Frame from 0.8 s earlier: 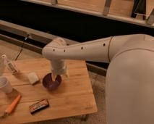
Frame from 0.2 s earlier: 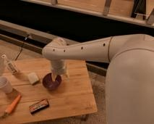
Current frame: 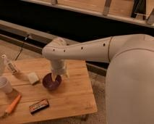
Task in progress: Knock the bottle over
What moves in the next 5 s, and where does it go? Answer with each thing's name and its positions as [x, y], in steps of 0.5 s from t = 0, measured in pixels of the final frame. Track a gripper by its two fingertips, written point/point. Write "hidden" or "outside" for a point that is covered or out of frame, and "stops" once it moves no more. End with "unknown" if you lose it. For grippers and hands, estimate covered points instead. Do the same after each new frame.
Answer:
robot's right gripper: [54, 82]/[69, 80] [54, 82]/[69, 80] [54, 82]/[69, 80] [54, 82]/[69, 80] [49, 83]/[63, 78] [39, 81]/[52, 74] [26, 80]/[39, 71] [20, 77]/[26, 71] [18, 74]/[19, 73] [15, 74]/[16, 73] [12, 73]/[13, 72]

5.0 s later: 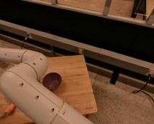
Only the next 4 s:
robot's right gripper: [12, 73]/[13, 72] [12, 73]/[13, 72] [14, 72]/[15, 72] [11, 70]/[12, 69] [12, 67]/[13, 67] [4, 60]/[5, 59] [2, 55]/[3, 55] [8, 62]/[8, 61] [10, 63]/[11, 63]

